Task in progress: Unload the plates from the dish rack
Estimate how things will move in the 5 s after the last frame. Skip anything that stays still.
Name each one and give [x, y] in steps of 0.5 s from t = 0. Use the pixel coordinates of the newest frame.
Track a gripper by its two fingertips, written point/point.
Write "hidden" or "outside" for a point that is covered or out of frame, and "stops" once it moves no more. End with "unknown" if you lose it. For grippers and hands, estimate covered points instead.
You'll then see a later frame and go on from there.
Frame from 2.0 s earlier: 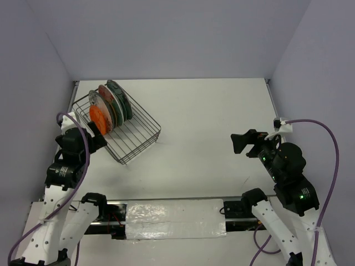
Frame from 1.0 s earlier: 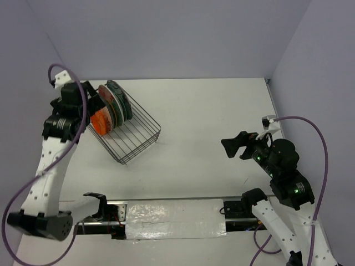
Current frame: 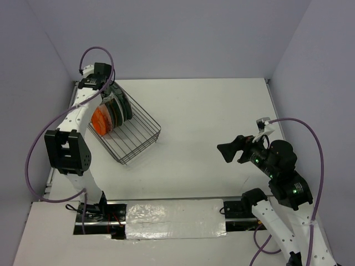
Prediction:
blue floral patterned white plate: [101, 111] [101, 111] [101, 111] [102, 109] [120, 108] [139, 107] [156, 106] [170, 111] [179, 119] [189, 123] [210, 118]
robot's left gripper: [95, 105]/[105, 99] [100, 102]/[104, 100] [101, 101]/[105, 99] [99, 96]/[103, 94] [89, 87]/[93, 85] [115, 80]/[119, 78] [154, 94]/[157, 92] [167, 97]/[171, 95] [176, 105]/[180, 103] [163, 82]/[182, 76] [126, 110]/[151, 111]
robot's right gripper: [217, 144]/[234, 141] [216, 145]/[233, 142] [217, 145]/[233, 142] [217, 145]/[233, 142] [216, 144]/[232, 141] [177, 143]/[193, 131] [159, 136]/[180, 124] [164, 123]/[176, 117] [182, 124]/[187, 122] [196, 123]/[201, 122] [224, 116]/[227, 117]

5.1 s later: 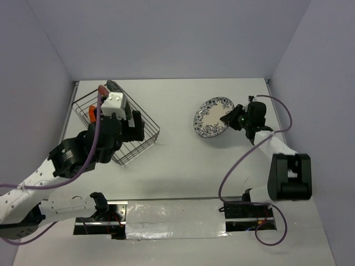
blue floral patterned white plate: [214, 117] [208, 109] [209, 116] stops
robot's left gripper: [119, 119]/[143, 121] [103, 139]/[125, 143] [100, 145]/[122, 147] [100, 142]/[123, 138] [98, 106]/[118, 94] [101, 98]/[117, 89] [102, 99]/[114, 93] [107, 103]/[116, 98] [112, 100]/[115, 99] stops
robot's right gripper: [221, 117]/[223, 119] [214, 109]/[216, 111] [216, 112]/[226, 123] [223, 104]/[240, 113] [217, 129]/[236, 133] [218, 133]/[237, 135] [214, 140]/[232, 140] [213, 140]/[231, 140] [214, 140]/[232, 140] stops

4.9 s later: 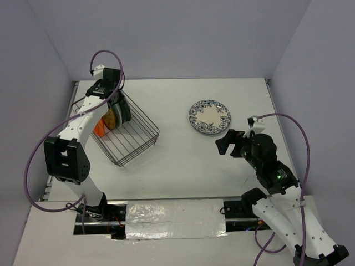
red plate with teal flower: [110, 106] [110, 107] [109, 108] [108, 102] [104, 107] [107, 96] [111, 96] [135, 101] [150, 108] [160, 110] [171, 116]
robot's left gripper: [112, 99]/[114, 98] [111, 99]/[114, 97] [111, 99]/[114, 98] [109, 92]/[111, 90] [103, 91]/[105, 90] [107, 84]/[110, 82] [103, 82]/[105, 80] [133, 92]/[135, 90] [143, 96]/[145, 94] [150, 98]/[152, 96] [167, 102]/[173, 99]
robot's right gripper: [216, 140]/[234, 141] [216, 140]/[234, 141] [217, 141]/[235, 142] [217, 141]/[236, 142] [218, 141]/[236, 142] [218, 141]/[236, 141] [205, 131]/[222, 129] [155, 138]/[174, 123] [147, 130]/[166, 116] [160, 112]/[164, 110] [175, 119]/[180, 117]

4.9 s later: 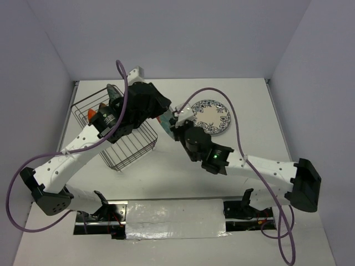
red plate with teal flower: [168, 115] [197, 116] [227, 109] [218, 105] [212, 114] [212, 115] [212, 115] [210, 117] stops
robot's left gripper: [163, 102]/[168, 99] [144, 69]/[164, 58] [134, 111]/[155, 118] [122, 140]/[141, 149] [117, 139]/[137, 146] [116, 140]/[137, 145] [116, 140]/[137, 146] [116, 140]/[136, 146] [112, 140]/[133, 143] [112, 111]/[133, 105] [112, 97]/[124, 90]
robot's right gripper: [172, 118]/[176, 116] [203, 122]/[207, 122] [234, 113]/[236, 115] [225, 106]/[226, 109] [218, 114]/[220, 117] [216, 111]/[223, 117] [214, 112]/[229, 119] [214, 118]/[230, 124] [218, 115]/[235, 120] [212, 113]/[231, 115] [208, 138]/[226, 138]

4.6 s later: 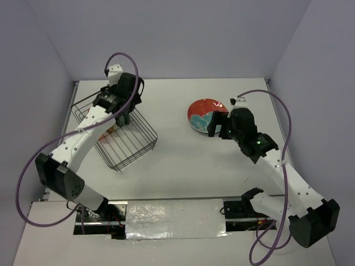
large dark teal plate: [118, 104] [118, 104] [118, 104] [118, 105] [116, 103] [117, 93] [135, 88] [157, 96] [165, 107] [171, 115] [193, 113]
robot's left gripper: [114, 104]/[131, 97] [114, 97]/[123, 92] [120, 95]/[123, 93] [117, 96]/[120, 94] [114, 93]/[116, 91] [113, 81]/[115, 79] [125, 71]/[127, 70] [160, 90]/[162, 89] [161, 99]/[163, 97] [158, 103]/[167, 99] [125, 77]/[147, 70]
robot's right gripper: [208, 127]/[227, 128] [207, 139]/[225, 139] [206, 141]/[223, 141] [207, 142]/[224, 141] [208, 141]/[226, 141] [210, 142]/[228, 142] [194, 135]/[213, 130] [160, 130]/[180, 118] [167, 119]/[175, 116] [176, 122]/[179, 121] [219, 111]/[221, 112]

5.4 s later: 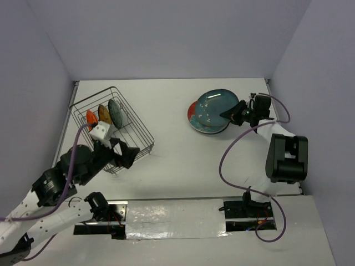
large dark teal plate: [217, 108] [213, 104] [211, 114] [211, 115] [211, 115] stops
robot's left gripper: [120, 139]/[139, 147] [111, 144]/[130, 150] [111, 145]/[131, 150] [111, 145]/[131, 150] [109, 145]/[129, 150] [109, 145]/[129, 149] [108, 145]/[129, 148] [98, 145]/[121, 142] [83, 121]/[99, 111] [87, 121]/[97, 114] [95, 122]/[98, 120]
robot's right gripper: [221, 113]/[222, 115] [219, 111]/[219, 113] [215, 119]/[217, 121] [218, 118]/[227, 122] [218, 121]/[230, 125] [216, 122]/[228, 125] [215, 120]/[227, 123] [215, 107]/[234, 110] [198, 143]/[214, 141] [200, 151]/[215, 149] [200, 151]/[215, 148]

